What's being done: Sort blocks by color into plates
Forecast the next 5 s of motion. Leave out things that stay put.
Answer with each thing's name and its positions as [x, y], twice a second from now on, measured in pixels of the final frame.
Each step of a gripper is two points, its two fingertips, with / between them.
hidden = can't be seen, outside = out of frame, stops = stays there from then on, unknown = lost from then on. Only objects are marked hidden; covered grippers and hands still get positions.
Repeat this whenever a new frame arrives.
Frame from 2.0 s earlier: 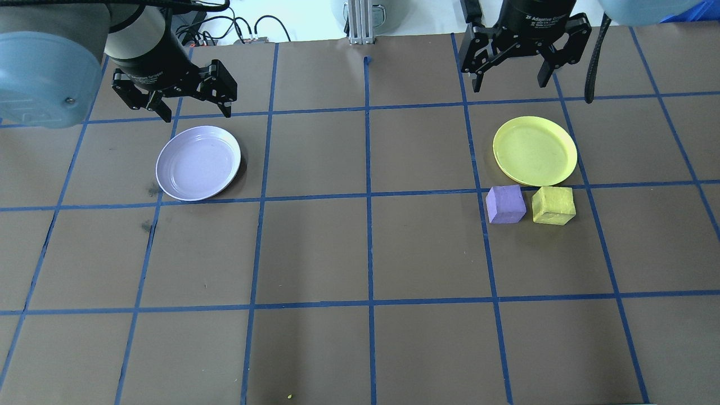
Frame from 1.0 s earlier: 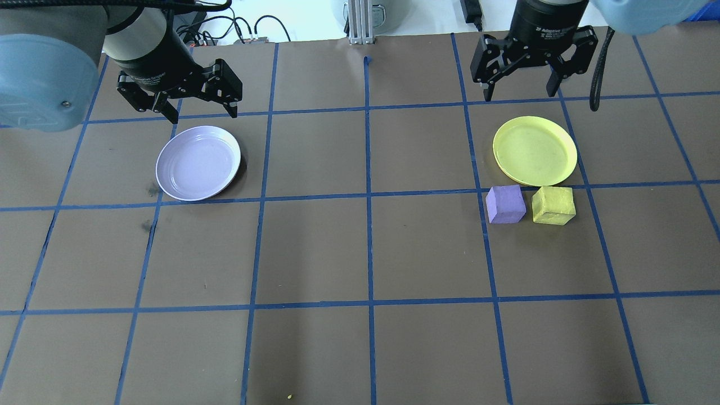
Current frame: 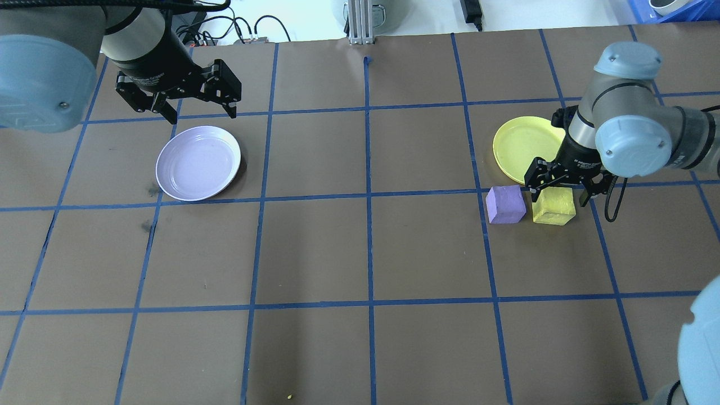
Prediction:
yellow foam block: [554, 206] [554, 205] [562, 171] [543, 143] [527, 137] [523, 146] [523, 146] hidden hidden hidden [523, 146]
purple foam block: [505, 205] [505, 205] [505, 205] [505, 205] [505, 205] [505, 205] [505, 205] [492, 202] [458, 194] [382, 205] [327, 227]
robot's right gripper: [539, 199]/[577, 203] [548, 212]/[561, 213] [557, 176]/[572, 178] [538, 148]/[552, 149] [512, 136]/[553, 137] [511, 135]/[553, 137] [492, 177]/[533, 178] [507, 215]/[512, 214] [477, 203]/[484, 203] [374, 214]/[386, 215] [296, 228]/[340, 229]

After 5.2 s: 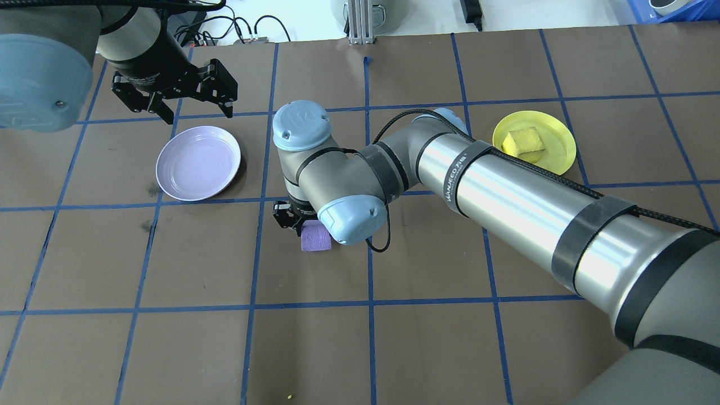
purple foam block: [316, 234] [312, 245] [312, 245] [312, 245] [312, 245] [312, 245] [312, 245] [315, 246] [318, 243] [288, 211] [215, 148]
robot's left gripper: [174, 119]/[228, 113] [176, 124]/[230, 118] [205, 149]/[256, 140] [261, 196]/[308, 182] [287, 227]/[333, 216] [285, 246]/[330, 239] [296, 247]/[339, 243] [307, 250]/[330, 249] [320, 251]/[320, 251] [291, 215]/[291, 215] [213, 149]/[213, 149]
robot's right gripper: [293, 230]/[336, 230] [315, 203]/[360, 205] [410, 167]/[465, 174] [447, 153]/[510, 161] [450, 153]/[515, 156] [449, 154]/[514, 157] [448, 155]/[513, 158] [448, 155]/[513, 158] [450, 148]/[515, 151] [453, 148]/[519, 151] [455, 151]/[522, 154]

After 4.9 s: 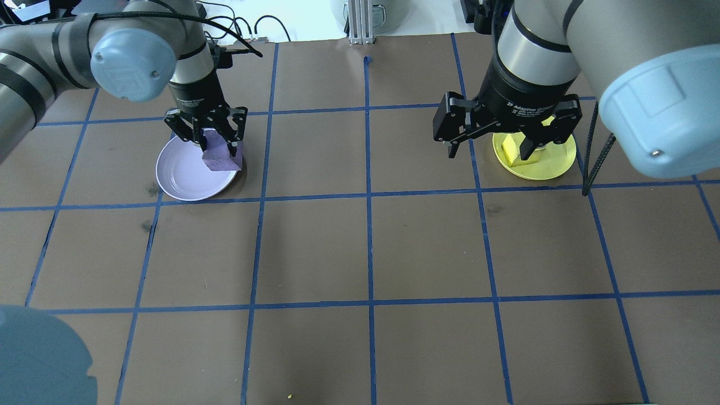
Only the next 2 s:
purple foam block: [222, 151] [193, 142] [193, 145] [202, 147] [205, 144]
robot's left gripper: [223, 155]/[223, 155] [188, 146]/[189, 146] [168, 144]/[207, 146] [165, 139]/[205, 141] [150, 124]/[197, 121]
robot's right gripper: [454, 151]/[521, 153] [462, 163]/[530, 165] stops

